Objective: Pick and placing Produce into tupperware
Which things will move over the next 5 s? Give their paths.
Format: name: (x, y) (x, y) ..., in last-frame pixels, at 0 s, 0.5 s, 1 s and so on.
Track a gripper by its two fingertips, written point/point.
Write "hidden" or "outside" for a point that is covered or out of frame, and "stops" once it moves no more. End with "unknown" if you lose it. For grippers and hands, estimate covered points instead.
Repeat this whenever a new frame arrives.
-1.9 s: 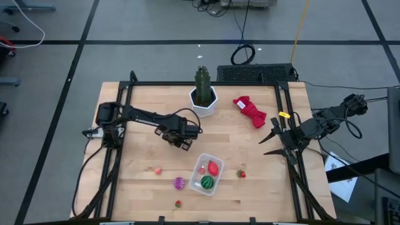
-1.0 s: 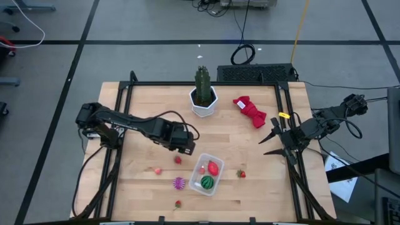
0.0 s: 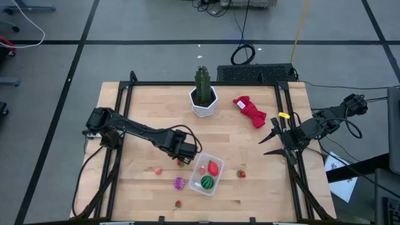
robot's left gripper: (172, 149)/(181, 154) (172, 150)/(183, 154) (174, 144)/(180, 153) (168, 138)/(174, 148) (154, 134)/(161, 143) (155, 141)/(157, 152) (164, 144)/(162, 156) (172, 149)/(167, 160) (178, 150)/(173, 161) (182, 154)/(176, 165) (183, 157)/(176, 167)
robot's right gripper: (263, 154)/(259, 144) (263, 154)/(259, 144) (263, 154)/(259, 144) (262, 153)/(258, 143) (261, 154)/(256, 143) (249, 160)/(245, 150) (241, 164)/(237, 153) (238, 166)/(234, 155) stops

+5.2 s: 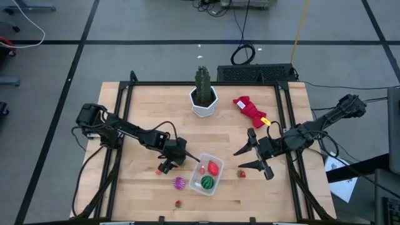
robot's left gripper: (184, 158)/(177, 168) (184, 156)/(179, 166) (184, 155)/(179, 166) (184, 155)/(179, 166) (183, 156)/(179, 164) (182, 157)/(179, 163) (178, 152)/(176, 158) (185, 148)/(183, 155) (199, 158)/(196, 165) (203, 171)/(201, 178) (205, 172)/(203, 178)
robot's right gripper: (238, 166)/(234, 155) (238, 166)/(234, 155) (238, 166)/(234, 155) (238, 166)/(234, 155) (238, 166)/(234, 155) (238, 166)/(234, 155) (238, 166)/(234, 155) (238, 166)/(234, 155) (238, 166)/(234, 156) (240, 165)/(236, 155) (243, 154)/(240, 143)

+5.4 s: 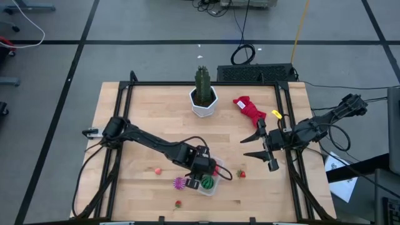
robot's left gripper: (205, 167)/(203, 174) (206, 162)/(205, 169) (207, 162)/(205, 169) (207, 162)/(205, 169) (207, 159)/(204, 170) (188, 158)/(187, 172) (171, 171)/(174, 183) (172, 177)/(175, 188) (171, 178)/(176, 189) (176, 186)/(180, 198) (173, 177)/(179, 195)
robot's right gripper: (244, 153)/(241, 142) (244, 153)/(241, 142) (244, 154)/(241, 143) (244, 154)/(241, 143) (243, 154)/(241, 143) (243, 154)/(241, 143) (243, 155)/(240, 145) (244, 157)/(241, 147) (245, 160)/(242, 150) (247, 163)/(243, 153) (247, 164)/(243, 155)

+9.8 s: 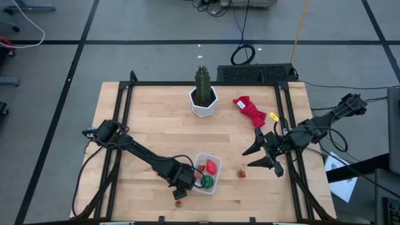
robot's left gripper: (175, 175)/(180, 191) (176, 175)/(180, 191) (175, 175)/(181, 191) (175, 175)/(181, 191) (176, 175)/(181, 190) (176, 175)/(181, 189) (177, 178)/(181, 187) (179, 178)/(182, 189) (172, 172)/(175, 184) (189, 169)/(192, 181) (204, 167)/(207, 179)
robot's right gripper: (247, 165)/(243, 155) (247, 165)/(243, 155) (247, 165)/(243, 155) (247, 165)/(243, 155) (247, 165)/(243, 155) (247, 165)/(243, 155) (247, 165)/(243, 155) (247, 165)/(243, 155) (247, 164)/(243, 155) (249, 165)/(244, 156) (260, 158)/(254, 148)

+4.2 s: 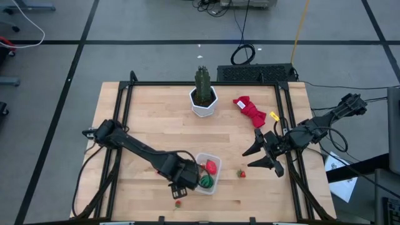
robot's left gripper: (177, 172)/(180, 184) (195, 169)/(198, 181) (206, 169)/(208, 181) (207, 166)/(209, 177) (207, 163)/(210, 174) (206, 163)/(209, 174) (206, 164)/(209, 175) (205, 164)/(208, 178) (193, 154)/(198, 171) (157, 154)/(166, 169) (150, 156)/(158, 168)
robot's right gripper: (247, 165)/(243, 156) (254, 162)/(249, 152) (257, 160)/(252, 150) (255, 161)/(250, 151) stops

